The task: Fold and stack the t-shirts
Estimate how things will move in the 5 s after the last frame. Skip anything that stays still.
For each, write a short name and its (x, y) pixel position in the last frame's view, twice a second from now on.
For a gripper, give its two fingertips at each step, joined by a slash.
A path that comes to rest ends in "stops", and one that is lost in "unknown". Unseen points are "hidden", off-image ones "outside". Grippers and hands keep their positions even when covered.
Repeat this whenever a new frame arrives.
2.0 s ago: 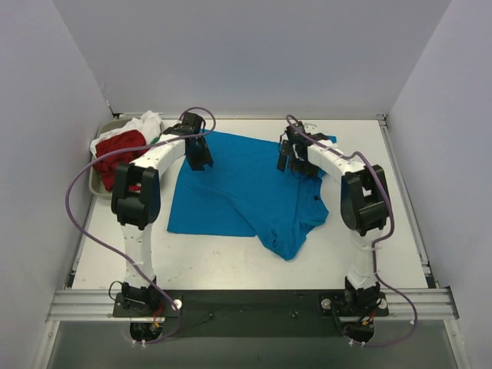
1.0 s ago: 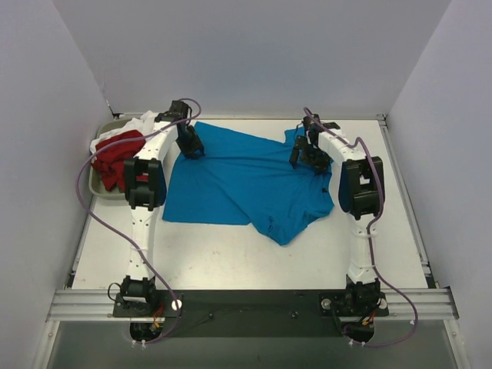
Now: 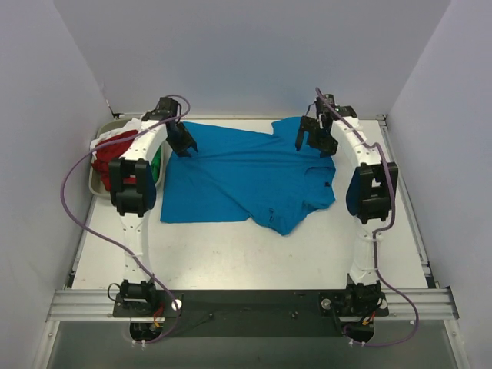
left gripper: (181, 157)/(197, 151) (184, 156)/(205, 147) (176, 188)/(199, 179) (178, 189)/(200, 180) (178, 191)/(200, 181) (177, 192)/(200, 182) (180, 193)/(204, 183) stops
right gripper: (298, 149)/(325, 156) (277, 170)/(305, 170) (267, 202)/(289, 200) (268, 210)/(283, 208) (274, 225)/(281, 225) (276, 246)/(283, 248) (270, 236)/(280, 238) (277, 232)/(287, 233) (284, 239)/(294, 240) (292, 245)/(301, 247) (287, 258)/(297, 259)

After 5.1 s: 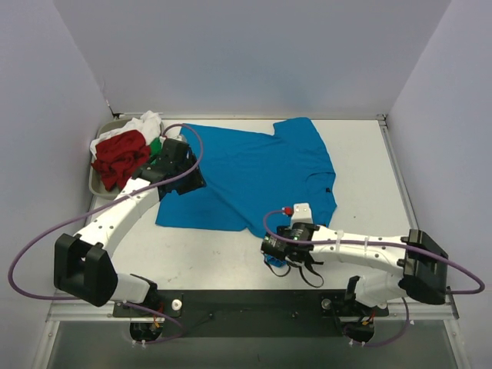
left gripper: (182, 194)/(206, 185) (181, 195)/(205, 185) (181, 195)/(205, 186) (181, 195)/(205, 186) (181, 195)/(205, 186) (181, 195)/(205, 186) (181, 195)/(205, 186) (180, 195)/(205, 189) (177, 197)/(201, 196) (180, 212)/(199, 212) (186, 222)/(201, 220)
right gripper: (286, 261)/(296, 262) (279, 244)/(289, 245) (270, 243)/(280, 244) (269, 245)/(278, 245) (273, 250)/(282, 251) (279, 262)/(288, 263) (288, 277)/(298, 279) (279, 248)/(303, 256) (294, 216)/(323, 225) (287, 225)/(315, 231) (292, 226)/(319, 233)

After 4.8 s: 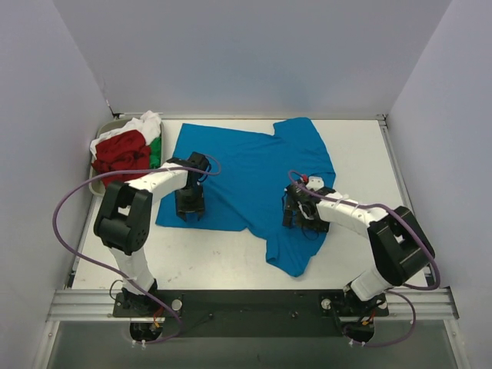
blue t-shirt: (251, 186) (257, 190) (261, 192) stops
left gripper: (184, 221)/(200, 220) (187, 223)/(202, 221) (185, 217)/(203, 214) (174, 214)/(201, 208) (165, 224)/(190, 215) (164, 234)/(183, 225) (165, 231)/(184, 222) (166, 228)/(184, 219) (167, 227)/(185, 218) (163, 227)/(182, 218) (162, 229)/(177, 222)
right gripper: (287, 227)/(314, 232) (299, 225)/(324, 235) (306, 226)/(332, 238) (309, 238)/(336, 249) (308, 258)/(333, 269) (300, 270)/(324, 280) (305, 278)/(323, 285) (305, 282)/(317, 287) (307, 282)/(316, 285) stops

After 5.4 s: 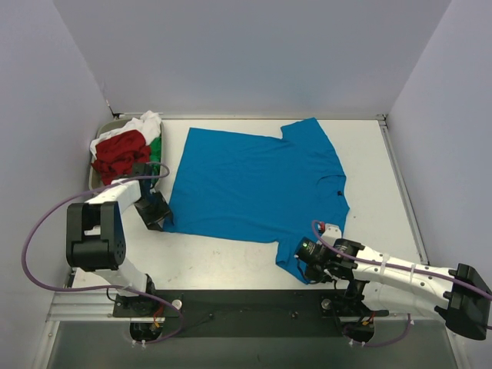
left gripper: (161, 231)/(173, 225) (158, 233)/(168, 226) (161, 231)/(167, 227) (163, 229)/(166, 226) (161, 223)/(164, 220) (156, 218)/(159, 215) (154, 223)/(157, 220) (153, 224)/(156, 221) stops
right gripper: (309, 280)/(314, 281) (309, 280)/(314, 281) (310, 279)/(314, 281) (311, 277)/(315, 279) (321, 268)/(325, 270) (343, 249)/(345, 252) (356, 236)/(359, 240) (354, 229)/(356, 233) (340, 213)/(342, 216) (348, 215)/(350, 219) (356, 221)/(358, 225)

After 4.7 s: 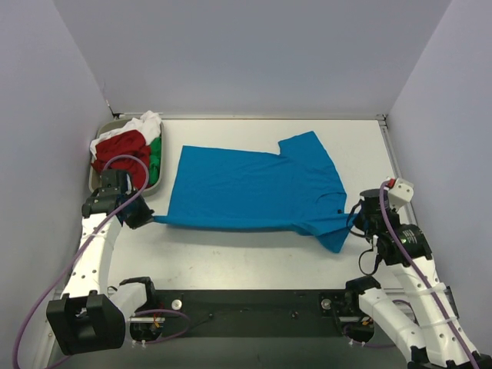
blue t-shirt: (258, 191) (256, 195) stops
left gripper: (151, 221)/(155, 218) (149, 226)/(152, 223) (146, 231)/(149, 228) (151, 235)/(153, 232) (156, 225)/(159, 222) (158, 219)/(161, 216) (158, 217)/(161, 214) (158, 216)/(161, 214) (164, 209)/(168, 207) (154, 217)/(165, 208) (156, 225)/(171, 215)
right gripper: (354, 219)/(357, 223) (357, 222)/(359, 226) (359, 225)/(361, 229) (358, 225)/(360, 229) (345, 214)/(348, 217) (333, 202)/(336, 205) (325, 194)/(329, 197) (318, 186)/(322, 188) (308, 181)/(321, 185) (298, 180)/(322, 188) (293, 193)/(321, 200)

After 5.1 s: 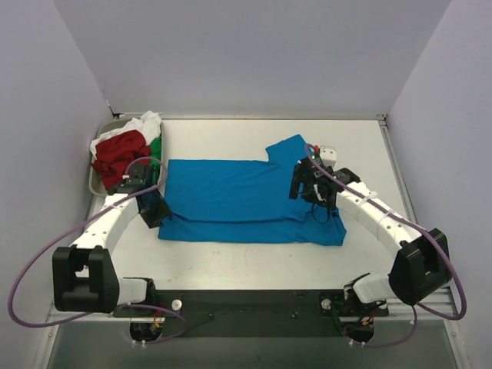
left gripper: (158, 228)/(173, 218) (165, 236)/(178, 227) (163, 233)/(177, 223) (163, 230)/(177, 219) (174, 228)/(184, 220) (175, 234)/(183, 227) (168, 246)/(179, 236) (165, 239)/(178, 229) stops
right gripper: (292, 198)/(321, 205) (295, 203)/(324, 211) (296, 207)/(324, 214) (296, 211)/(324, 218) (297, 211)/(324, 218) (297, 213)/(325, 220) (294, 214)/(321, 221) (290, 216)/(313, 222) (294, 219)/(304, 221) (284, 202)/(292, 203) (267, 194)/(292, 197)

